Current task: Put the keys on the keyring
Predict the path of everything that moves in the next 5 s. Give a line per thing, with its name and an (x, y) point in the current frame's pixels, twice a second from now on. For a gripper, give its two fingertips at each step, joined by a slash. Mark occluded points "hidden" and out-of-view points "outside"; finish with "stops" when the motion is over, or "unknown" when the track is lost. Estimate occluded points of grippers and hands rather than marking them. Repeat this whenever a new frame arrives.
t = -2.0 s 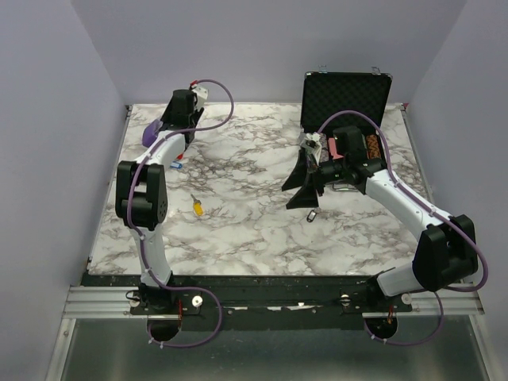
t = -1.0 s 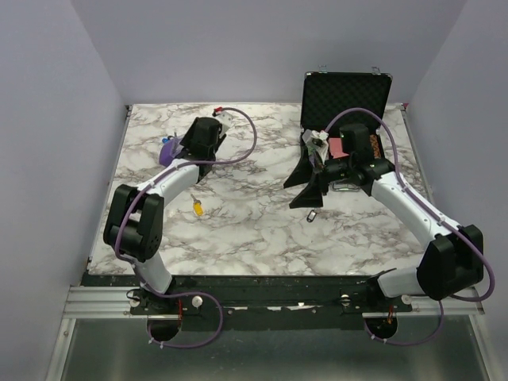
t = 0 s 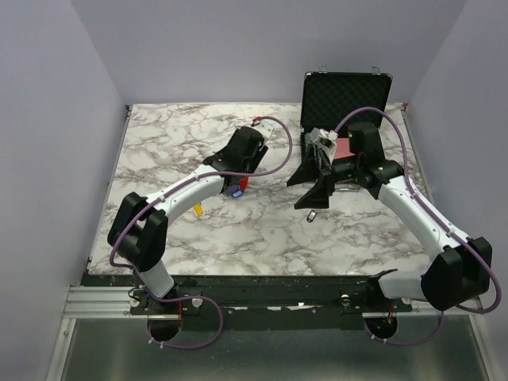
purple wedge-shaped metronome: (233, 176) (209, 155) (177, 140) (158, 140) stops
robot's left gripper: (234, 151)/(248, 160) (209, 134)/(226, 139) (155, 116)/(172, 115) (143, 123)/(158, 119) (125, 116)/(151, 106) (203, 172)/(221, 168) (218, 202)/(225, 197) (219, 190)/(225, 186) (211, 187)/(217, 183) (214, 174)/(218, 171) (215, 173)/(220, 170)
robot's right gripper: (294, 204)/(288, 183) (294, 204)/(288, 183) (295, 204)/(288, 184) (297, 201)/(291, 182) (298, 201)/(293, 181) (299, 217)/(295, 195) (297, 215)/(295, 194) (295, 217)/(293, 197) stops

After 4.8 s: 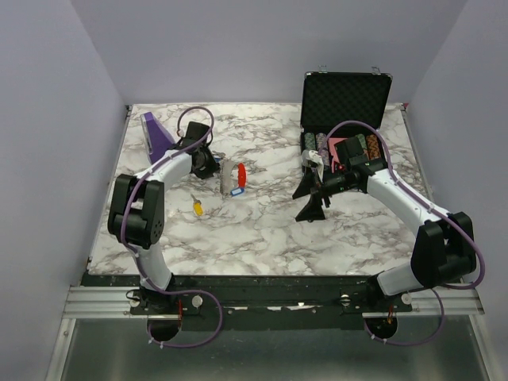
red-handled metal keyring with tagged keys: (233, 177) (233, 177) (233, 177) (234, 176) (234, 171) (236, 185) (253, 214) (259, 218) (260, 221) stops
robot's left gripper: (214, 174)/(218, 171) (214, 176)/(219, 174) (217, 190)/(220, 187) (219, 192)/(221, 190) (219, 183)/(219, 183) (232, 164)/(232, 164) (249, 193)/(249, 193) (259, 203)/(259, 203) stops
robot's right gripper: (296, 218)/(293, 198) (296, 218)/(293, 198) (296, 220)/(292, 199) (296, 220)/(292, 199) (296, 221)/(292, 199) (291, 206)/(286, 182) (276, 212)/(267, 192) (270, 215)/(264, 205) (269, 212)/(264, 201) (268, 209)/(265, 198) (265, 209)/(264, 204)

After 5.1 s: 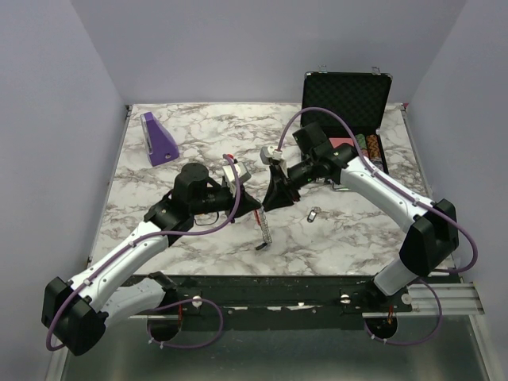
red-handled metal keyring with tagged keys: (263, 225) (261, 225) (260, 225) (259, 223) (259, 224) (258, 223) (266, 233) (269, 238) stops
robot's left gripper: (261, 205)/(261, 205) (261, 205)/(261, 205) (259, 204)/(259, 204) (258, 203)/(258, 203) (257, 204)/(257, 204) (238, 195)/(250, 210) (249, 207)/(257, 224) (262, 215)/(266, 229) (264, 219)/(267, 227) (268, 226)/(269, 227) (268, 224)/(268, 224)
robot's right gripper: (264, 210)/(263, 205) (262, 207)/(261, 206) (262, 207)/(261, 204) (261, 207)/(261, 206) (261, 208)/(261, 208) (261, 209)/(261, 209) (269, 222)/(269, 222) stops

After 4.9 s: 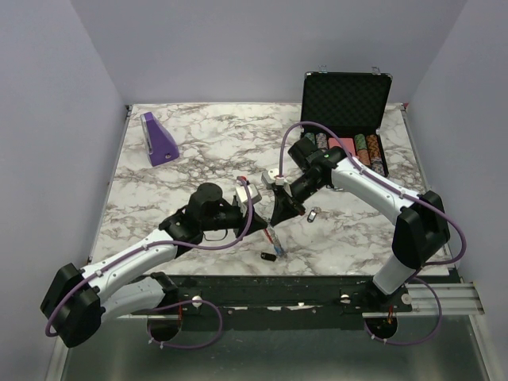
red-handled metal keyring with tagged keys: (271, 237) (269, 236) (266, 233) (270, 227) (271, 226) (271, 226) (271, 227) (272, 221) (273, 214) (273, 222) (271, 225)
robot's left gripper: (268, 225)/(268, 225) (267, 223)/(267, 223) (258, 222)/(258, 222) (259, 214)/(259, 214) (259, 214)/(259, 214) (260, 214)/(260, 214) (261, 214)/(261, 214) (250, 203)/(262, 220) (251, 204)/(261, 225) (265, 204)/(269, 214) (271, 210)/(273, 216)
robot's right gripper: (271, 224)/(271, 224) (270, 222)/(270, 222) (268, 223)/(264, 216) (263, 219)/(260, 212) (265, 213)/(263, 208) (265, 214)/(263, 211) (262, 213)/(262, 213) (267, 205)/(267, 205) (273, 201)/(273, 201) (273, 207)/(273, 207) (273, 212)/(273, 212)

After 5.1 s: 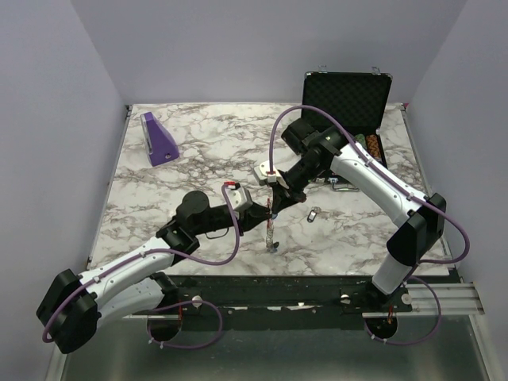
red-handled metal keyring with tagged keys: (271, 225) (270, 227) (265, 229) (264, 229) (265, 226) (267, 220) (268, 215) (269, 213) (270, 215) (268, 218) (268, 220)
robot's left gripper: (271, 211)/(273, 215) (272, 216)/(272, 216) (263, 220)/(263, 220) (264, 217)/(264, 217) (264, 216)/(264, 216) (264, 215)/(264, 215) (252, 201)/(262, 220) (260, 199)/(267, 213) (267, 196)/(271, 204) (272, 198)/(272, 198) (272, 200)/(272, 200)
robot's right gripper: (273, 212)/(273, 212) (273, 214)/(273, 214) (274, 219)/(269, 211) (271, 221)/(266, 213) (268, 219)/(265, 213) (266, 214)/(266, 214) (271, 203)/(271, 203) (275, 197)/(275, 197) (274, 198)/(274, 198) stops

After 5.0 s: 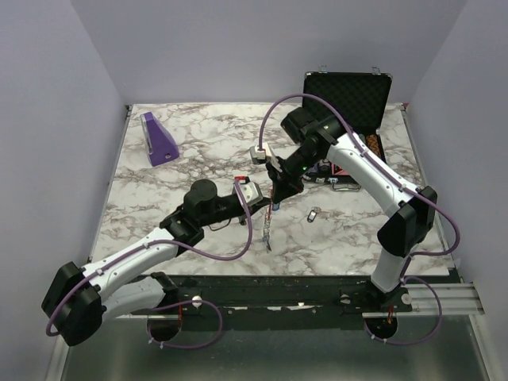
red-handled metal keyring with tagged keys: (268, 220) (264, 220) (259, 215) (256, 211) (257, 215) (254, 216) (255, 220) (257, 222) (258, 220) (255, 220) (252, 221)
robot's left gripper: (272, 201)/(272, 201) (263, 208)/(263, 208) (256, 199)/(256, 199) (255, 195)/(255, 195) (257, 197)/(257, 197) (255, 202)/(255, 202) (256, 203)/(256, 203) (258, 206)/(258, 206) (257, 209)/(257, 209) (256, 205)/(256, 205) (255, 200)/(255, 200)
robot's right gripper: (274, 203)/(273, 202) (278, 204)/(274, 191) (278, 213)/(268, 198) (277, 207)/(268, 192) (273, 213)/(263, 199) (271, 212)/(263, 198) (267, 209)/(261, 197) (267, 214)/(262, 204) (266, 216)/(261, 206) (264, 213)/(260, 206) (261, 209)/(259, 205)

